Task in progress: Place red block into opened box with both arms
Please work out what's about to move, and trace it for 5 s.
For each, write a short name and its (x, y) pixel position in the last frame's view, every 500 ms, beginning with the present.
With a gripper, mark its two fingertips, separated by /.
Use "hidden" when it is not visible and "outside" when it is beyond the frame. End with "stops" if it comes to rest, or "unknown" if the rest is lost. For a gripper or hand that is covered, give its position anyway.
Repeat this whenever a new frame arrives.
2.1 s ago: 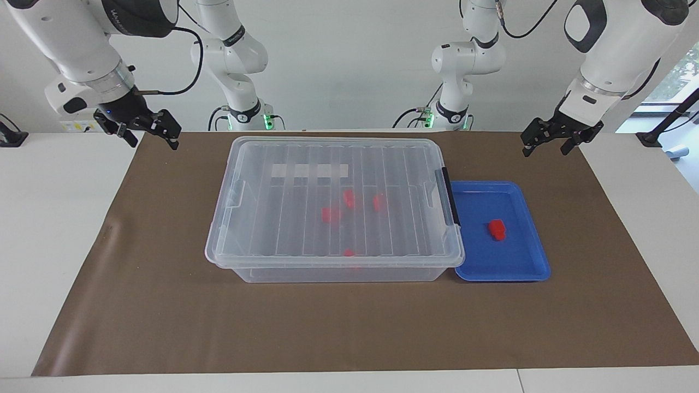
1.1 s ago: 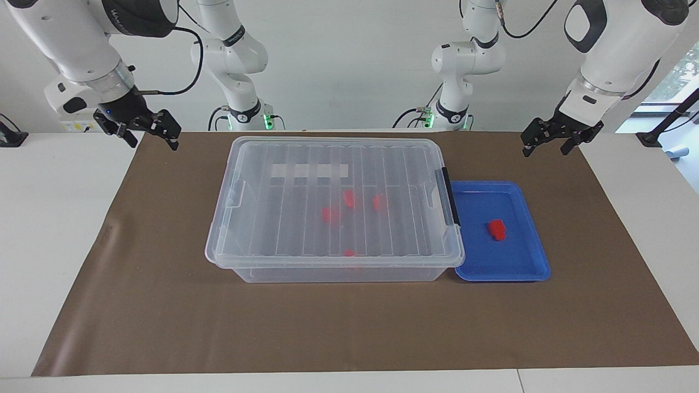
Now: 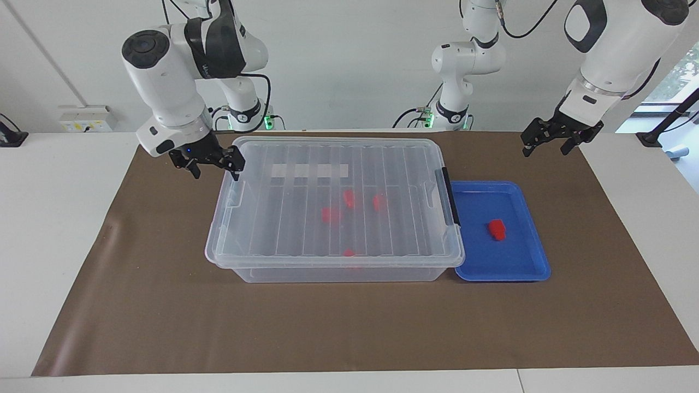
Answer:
clear plastic lid: (335, 200) (335, 200) (333, 200) (318, 200) (299, 199) (285, 199) (266, 198) (258, 198) (253, 198) stops
red block: (497, 229) (497, 229) (497, 229) (497, 229) (497, 229) (497, 229) (497, 229) (497, 229) (504, 230) (514, 219) (468, 192)
robot's left gripper: (529, 153)/(565, 151) (529, 153)/(565, 151) (530, 154)/(565, 152) (516, 180)/(549, 178) (502, 202)/(532, 201) (485, 222)/(514, 221) (482, 224)/(510, 223) (493, 230)/(507, 228) (499, 230)/(509, 229) (513, 203)/(524, 202) (469, 183)/(482, 185)
robot's right gripper: (200, 179)/(236, 181) (203, 188)/(236, 190) (196, 187)/(228, 190) (181, 189)/(213, 190) (158, 189)/(191, 189) (141, 188)/(175, 186) (129, 187)/(163, 184) (119, 186)/(154, 182) (116, 186)/(151, 182) (124, 173)/(162, 169) (134, 143)/(174, 141)

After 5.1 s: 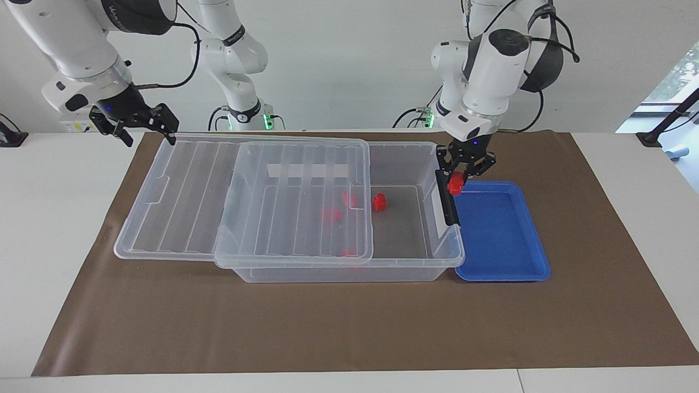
clear plastic lid: (252, 198) (252, 198) (252, 198) (252, 198) (252, 198) (252, 198) (252, 198) (252, 198) (252, 198) (253, 198) (268, 198)
red block: (455, 184) (411, 196) (400, 216) (397, 228) stops
robot's left gripper: (453, 181)/(466, 183) (406, 194)/(418, 196) (395, 216)/(406, 217) (390, 227)/(400, 228) (386, 228)/(408, 229) (392, 199)/(424, 200) (423, 176)/(456, 174) (480, 177)/(514, 174) (514, 163)/(550, 162) stops
robot's right gripper: (133, 143)/(173, 141) (132, 149)/(172, 148) (132, 149)/(171, 148) (132, 149)/(171, 148) (132, 149)/(171, 148) (132, 149)/(171, 148) (128, 157)/(153, 155) (124, 167)/(124, 167) (129, 186)/(129, 186) (144, 191)/(145, 191) (166, 194)/(166, 194)

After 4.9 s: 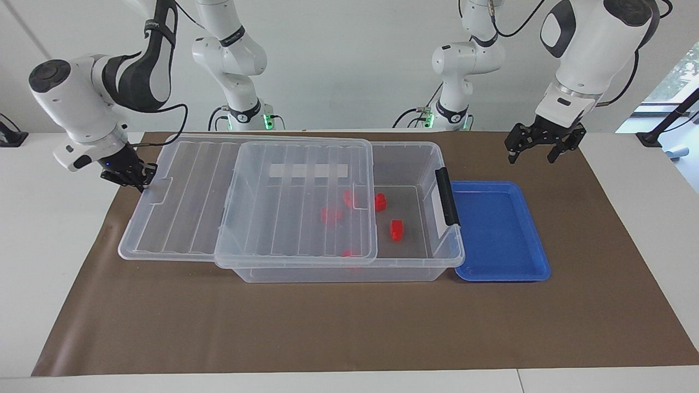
clear plastic lid: (257, 198) (295, 199) (311, 200) (316, 200) (333, 200) (339, 202) stops
robot's left gripper: (516, 160)/(552, 159) (530, 152)/(566, 150) (535, 144)/(571, 143) stops
robot's right gripper: (159, 193)/(159, 193) (181, 195)/(181, 195) (199, 195)/(199, 195) (209, 194)/(209, 194) (223, 193)/(224, 193) (224, 191)/(224, 191) (203, 164)/(205, 164) (164, 136)/(194, 139) (140, 139)/(176, 144) (133, 144)/(170, 149) (131, 144)/(168, 148)

